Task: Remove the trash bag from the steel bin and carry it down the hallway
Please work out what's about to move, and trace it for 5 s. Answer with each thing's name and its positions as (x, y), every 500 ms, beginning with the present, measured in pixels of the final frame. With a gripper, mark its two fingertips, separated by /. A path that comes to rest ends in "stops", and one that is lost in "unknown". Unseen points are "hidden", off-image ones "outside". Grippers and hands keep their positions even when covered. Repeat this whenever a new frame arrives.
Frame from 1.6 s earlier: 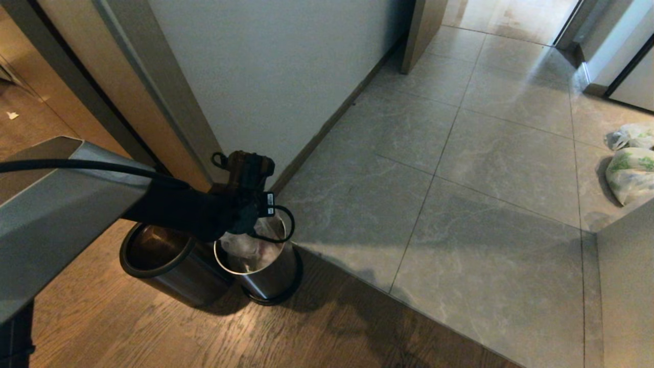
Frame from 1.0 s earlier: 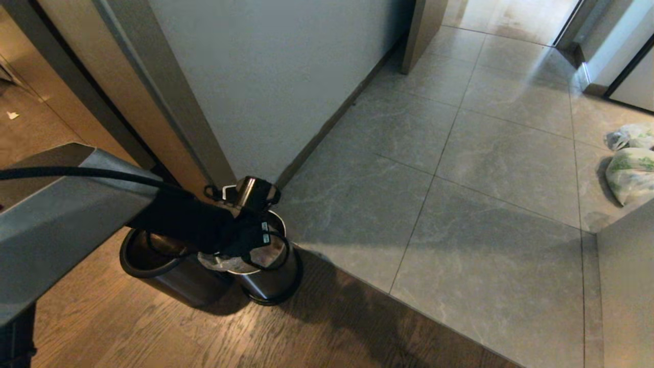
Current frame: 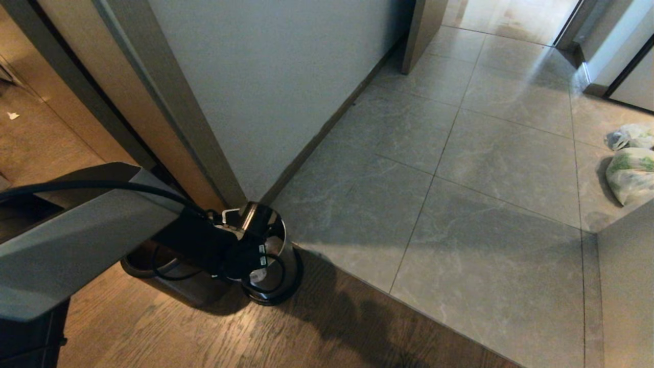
translucent plastic trash bag: (249, 250) (249, 250) (249, 250) (249, 250) (249, 250) (249, 250) (249, 250) (249, 250) (249, 250) (247, 246) (243, 237)
robot's left gripper: (227, 258)/(255, 253) (213, 263)/(252, 254) (209, 272)/(251, 261) (214, 271)/(256, 258) (217, 268)/(258, 254) (221, 255)/(260, 242) (224, 252)/(262, 239) (234, 251)/(256, 244) (243, 248)/(245, 247) (239, 228)/(240, 227) (232, 215)/(233, 215)

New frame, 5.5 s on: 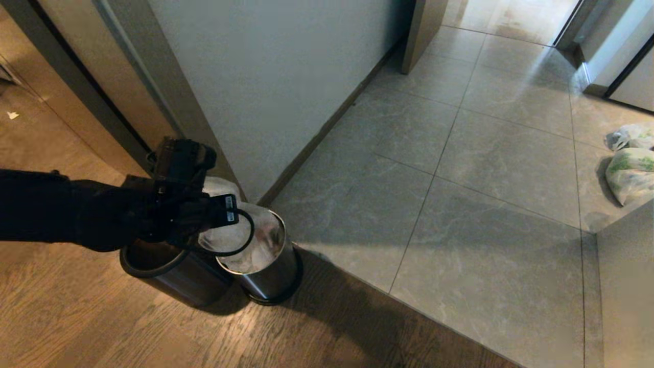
translucent plastic trash bag: (239, 228) (222, 215) (196, 212) (153, 234) (107, 293) (96, 333) (109, 340) (95, 342) (98, 342) (95, 340) (89, 339)
robot's left gripper: (221, 208)/(223, 207) (204, 193)/(206, 193) (168, 186)/(171, 185) (119, 204)/(121, 204) (46, 314)/(50, 314) outside outside outside outside stops

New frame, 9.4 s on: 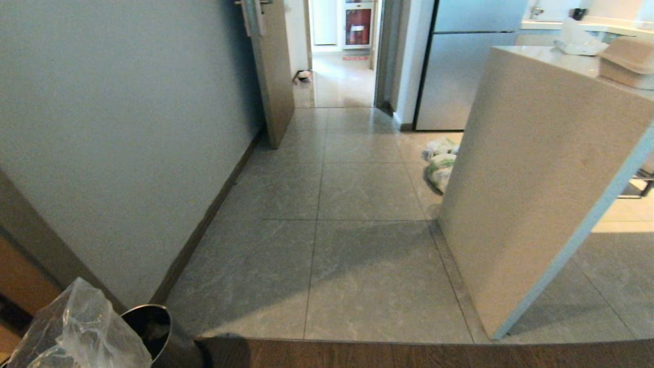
translucent plastic trash bag: (78, 337) (85, 339) (91, 340) (101, 341) (86, 338) (86, 339) (91, 339) (96, 339) (94, 339) stops

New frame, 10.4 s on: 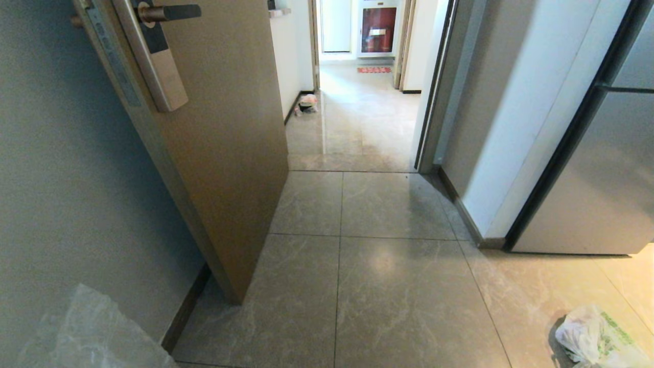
translucent plastic trash bag: (90, 339) (90, 338) (90, 338) (90, 338) (92, 338) (92, 339) (101, 338) (98, 340) (103, 340) (92, 339) (92, 339)

